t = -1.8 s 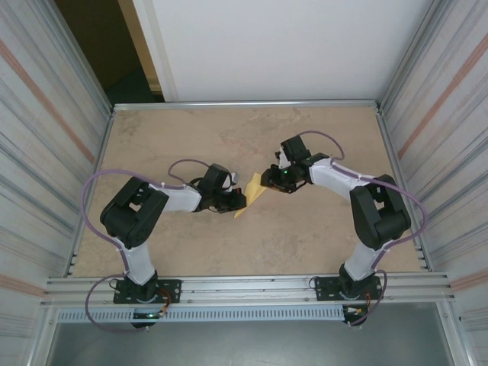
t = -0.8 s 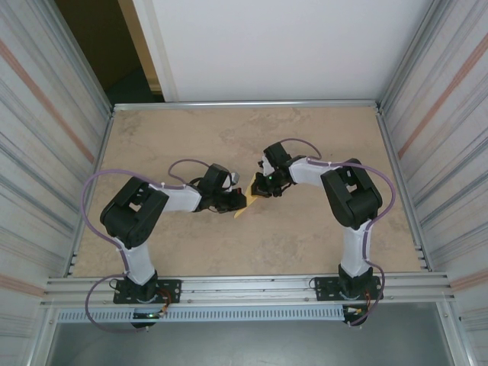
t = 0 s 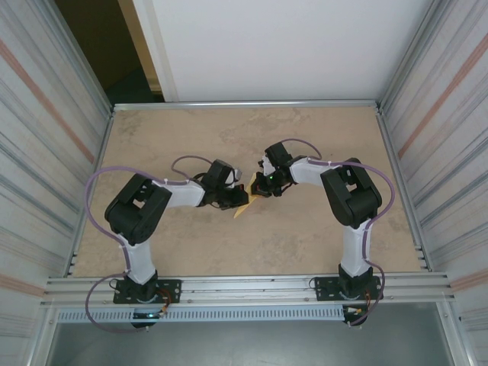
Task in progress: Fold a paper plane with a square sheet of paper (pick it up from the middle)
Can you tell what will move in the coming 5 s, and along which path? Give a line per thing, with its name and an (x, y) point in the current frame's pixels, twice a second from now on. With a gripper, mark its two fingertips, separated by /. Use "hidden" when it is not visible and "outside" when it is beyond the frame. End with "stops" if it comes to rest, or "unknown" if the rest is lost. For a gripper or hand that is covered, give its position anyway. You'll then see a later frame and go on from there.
robot's left gripper: (248, 202)/(249, 202) (248, 203)/(248, 203) (247, 203)/(248, 203) (248, 203)/(248, 202) (250, 202)/(251, 201) (251, 202)/(252, 202) (249, 206)/(249, 206) (238, 219)/(238, 219) (219, 190)/(227, 187) (182, 179)/(205, 175) (179, 183)/(202, 179)
robot's right gripper: (252, 194)/(253, 194) (261, 187)/(262, 187) (284, 169)/(284, 169) (253, 188)/(253, 188) (253, 192)/(254, 193) (253, 191)/(254, 191) (254, 191)/(254, 191) (254, 191)/(254, 191) (252, 176)/(262, 179) (249, 180)/(267, 184) (251, 184)/(266, 188)

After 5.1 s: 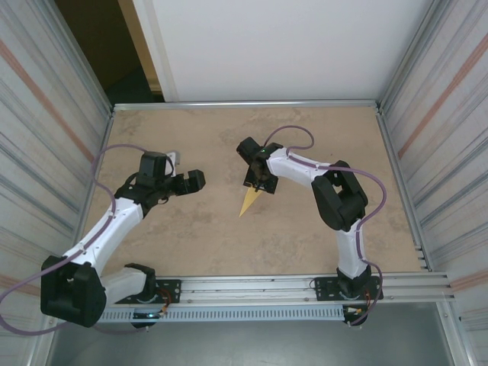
yellow paper plane: (255, 189) (255, 189) (255, 189) (231, 178) (230, 187) (241, 190) stops
robot's left gripper: (179, 183)/(202, 179) (179, 186)/(202, 182) (179, 187)/(202, 182) (176, 190)/(195, 179) (190, 196)/(205, 185) (214, 202)/(225, 195) (227, 192)/(232, 189) (233, 188)/(233, 188) (230, 187)/(230, 187) stops
robot's right gripper: (252, 185)/(267, 189) (260, 187)/(267, 189) (264, 189)/(265, 189) (237, 174)/(238, 174) (237, 181)/(237, 181) (248, 186)/(249, 186) (250, 186)/(250, 186) (250, 185)/(251, 185) (258, 184)/(258, 184) (258, 186)/(264, 189) (244, 191)/(255, 192)

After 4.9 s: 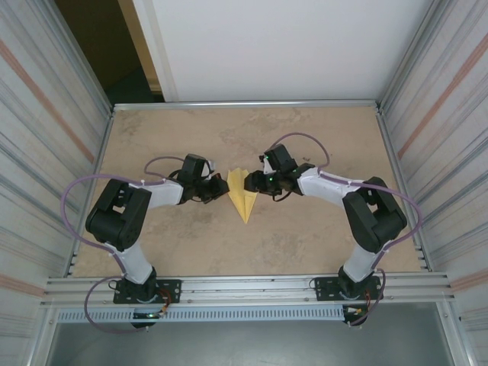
yellow paper plane: (243, 191) (243, 191) (243, 192) (243, 192) (244, 192) (247, 187) (249, 181) (252, 175) (255, 168) (258, 160) (262, 156)
robot's left gripper: (229, 190)/(230, 190) (230, 191)/(230, 190) (231, 191)/(231, 191) (231, 191)/(231, 191) (231, 191)/(231, 191) (231, 191)/(231, 191) (221, 189)/(228, 185) (193, 192)/(207, 182) (188, 194)/(205, 182) stops
robot's right gripper: (246, 186)/(257, 188) (236, 198)/(248, 199) (233, 203)/(246, 201) (236, 202)/(248, 201) (236, 200)/(249, 199) (240, 201)/(249, 200) (246, 197)/(249, 197) (254, 177)/(255, 177) (259, 163)/(262, 163) (260, 166)/(264, 166) (263, 164)/(264, 164)

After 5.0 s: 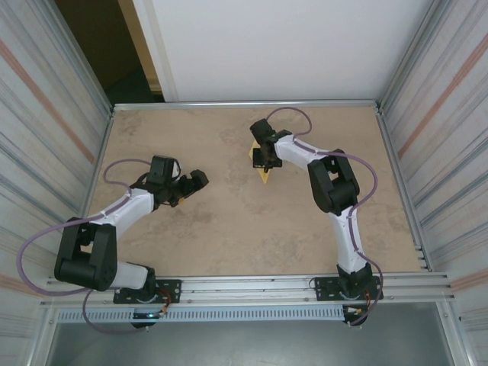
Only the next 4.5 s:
yellow paper plane: (262, 156) (264, 149) stops
robot's left gripper: (187, 194)/(206, 182) (187, 196)/(206, 184) (187, 196)/(206, 184) (188, 197)/(207, 185) (187, 194)/(207, 181) (170, 176)/(192, 166) (132, 183)/(158, 173) (141, 179)/(168, 176) (146, 175)/(171, 175) (151, 170)/(176, 172)
robot's right gripper: (263, 164)/(264, 164) (262, 156)/(263, 156) (259, 154)/(264, 154) (258, 154)/(264, 154) (258, 152)/(266, 152) (267, 139)/(287, 140) (336, 165)/(362, 175) (340, 174)/(365, 182) (334, 167)/(359, 173) (331, 167)/(356, 172)

